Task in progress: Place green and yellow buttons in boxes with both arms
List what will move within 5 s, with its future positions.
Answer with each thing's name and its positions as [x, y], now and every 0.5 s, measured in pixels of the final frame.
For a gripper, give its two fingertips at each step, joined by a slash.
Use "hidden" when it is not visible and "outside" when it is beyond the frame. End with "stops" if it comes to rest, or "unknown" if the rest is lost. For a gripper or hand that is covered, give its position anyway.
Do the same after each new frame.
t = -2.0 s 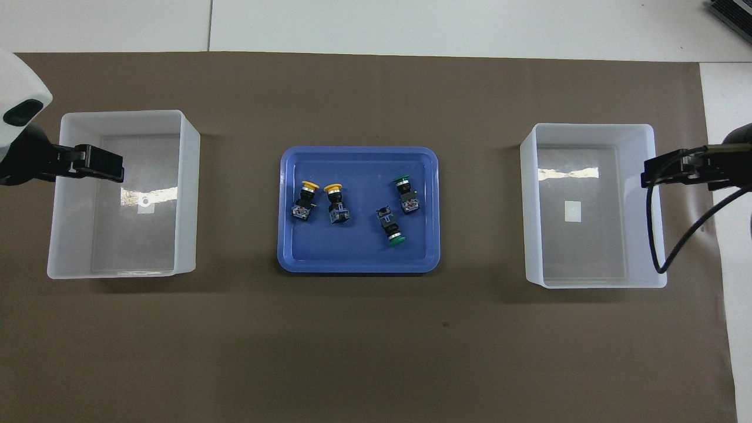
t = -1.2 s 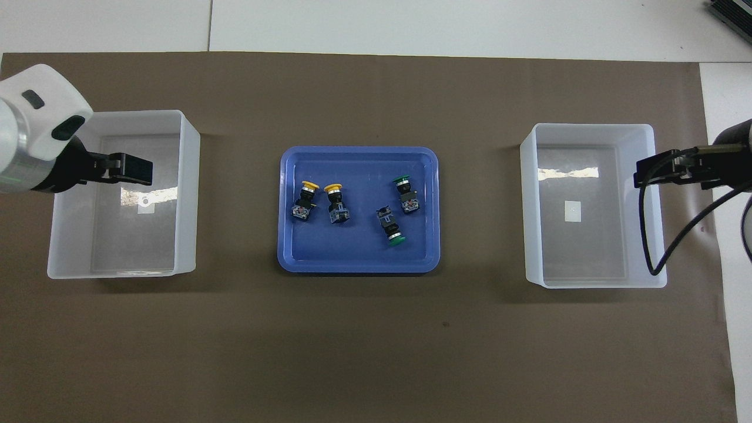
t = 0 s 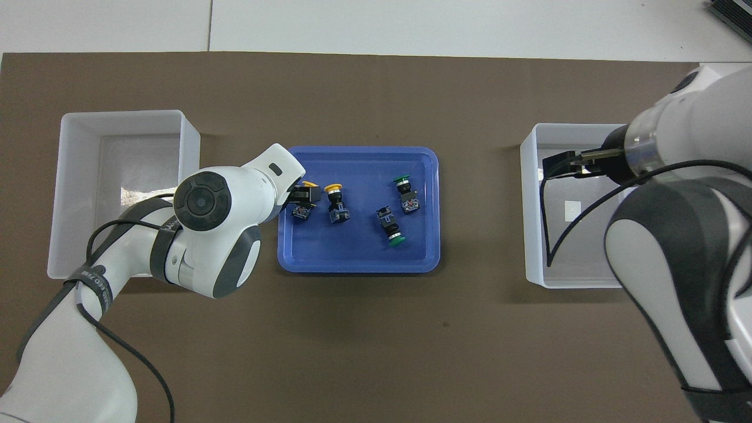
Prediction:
green button: [391, 226] [391, 226] [391, 226] [391, 226] [392, 225] [400, 220] [442, 197] [532, 173] [588, 184] [582, 210] [569, 216]
robot's left gripper: [310, 191]/[270, 191] [319, 197]/[280, 196] [309, 196]/[280, 194] [309, 196]/[282, 194] [312, 196]/[282, 194] [319, 196]/[282, 193] [322, 196]/[281, 193] [322, 190]/[281, 187] [329, 197]/[290, 194] [328, 203]/[298, 200] [322, 199]/[305, 198]
robot's right gripper: [594, 168]/[540, 172] [480, 170]/[436, 177] [420, 200]/[380, 214] [411, 212]/[375, 226] [399, 220]/[382, 226] [404, 215]/[390, 219] [457, 186]/[442, 189] [596, 173]/[580, 176] [603, 196]/[589, 199] [609, 192]/[574, 201] [589, 156]/[543, 163]

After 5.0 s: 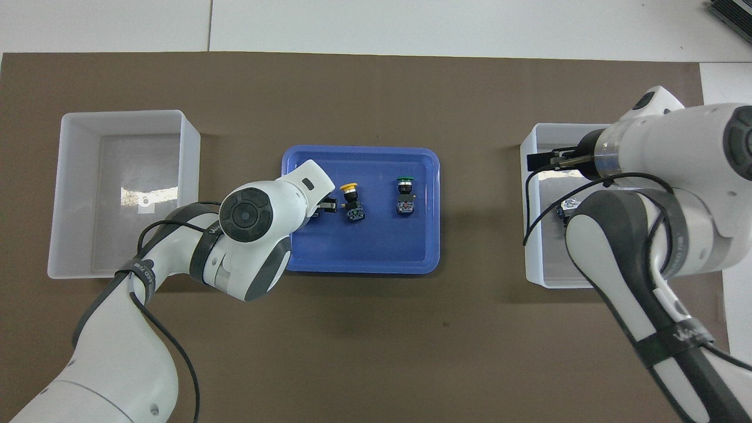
yellow button: hidden [269, 163] [166, 144] [134, 163] [140, 179] [146, 183] stops
green button: [405, 196] [405, 196] [405, 196] [405, 196] hidden hidden [466, 188] [597, 184] [606, 199] [596, 208] [596, 208]
robot's left gripper: [321, 198]/[304, 197] [284, 161]/[265, 162] [179, 139]/[160, 141] [140, 163]/[122, 164] [159, 182]/[140, 183] [153, 160]/[116, 162] [202, 144]/[166, 148] [313, 153]/[282, 162] [359, 180]/[331, 189] [358, 188]/[339, 194] [352, 187]/[339, 191]
robot's right gripper: [578, 156]/[531, 161] [480, 154]/[437, 148] [423, 170]/[382, 165] [426, 180]/[386, 178] [420, 191]/[387, 190] [412, 186]/[395, 186] [500, 166]/[478, 167] [621, 172]/[603, 180] [611, 196]/[595, 204] [615, 189]/[585, 202] [611, 167]/[567, 176]

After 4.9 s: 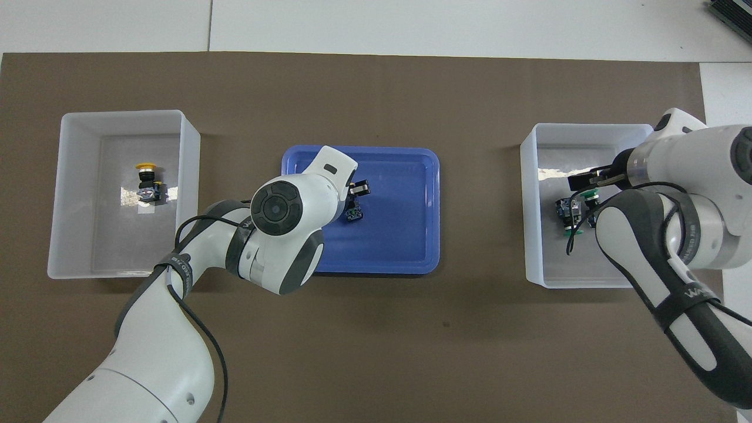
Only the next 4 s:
yellow button: [351, 202] [320, 180] [205, 165] [124, 170] [119, 186] [127, 188] stops
robot's left gripper: [354, 188]/[341, 192] [321, 164]/[307, 169] [204, 144]/[188, 148] [113, 153]/[98, 155] [128, 175]/[113, 177] [129, 162]/[92, 165] [125, 167]/[78, 166] [126, 181]/[65, 179] [126, 211]/[64, 208]
robot's right gripper: [616, 168]/[572, 179] [616, 166]/[566, 168] [718, 188]/[654, 184] [728, 201]/[662, 197] [723, 201]/[658, 198] [727, 201]/[661, 198] [727, 200]/[662, 200] [725, 200]/[659, 200] [721, 199]/[656, 201]

